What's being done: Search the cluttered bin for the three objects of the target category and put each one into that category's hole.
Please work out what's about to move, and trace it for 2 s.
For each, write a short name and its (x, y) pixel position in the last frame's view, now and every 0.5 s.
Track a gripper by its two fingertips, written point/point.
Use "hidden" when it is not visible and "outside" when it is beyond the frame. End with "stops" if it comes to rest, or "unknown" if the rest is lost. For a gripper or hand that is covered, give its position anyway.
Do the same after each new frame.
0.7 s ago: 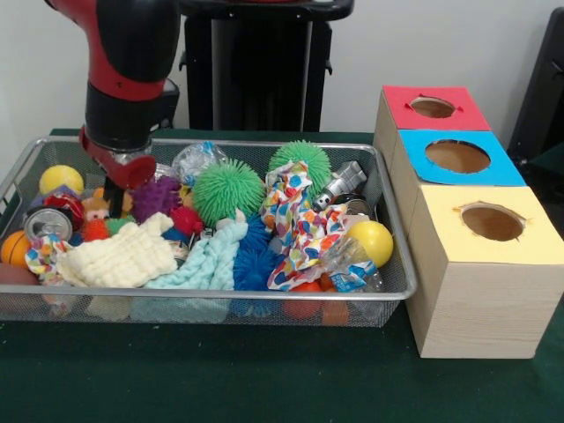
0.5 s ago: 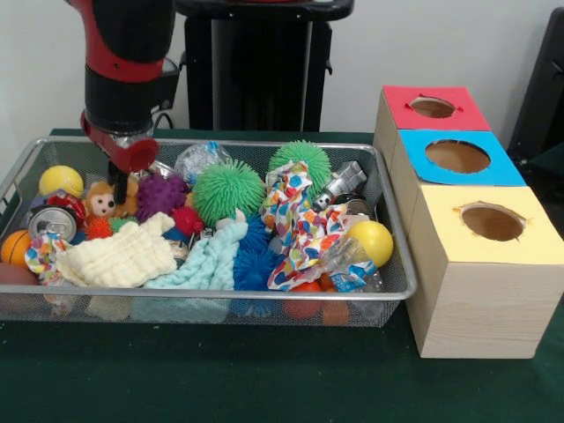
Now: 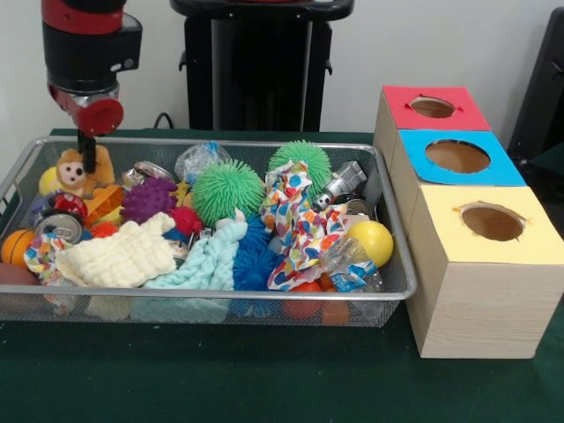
small brown plush monkey: (85, 171) (115, 159) (155, 153) (191, 149) (203, 147)
gripper: (84, 166)/(84, 166) (97, 150)/(97, 150) (147, 147)/(147, 147) (188, 145)/(188, 145) (200, 137)/(200, 137)

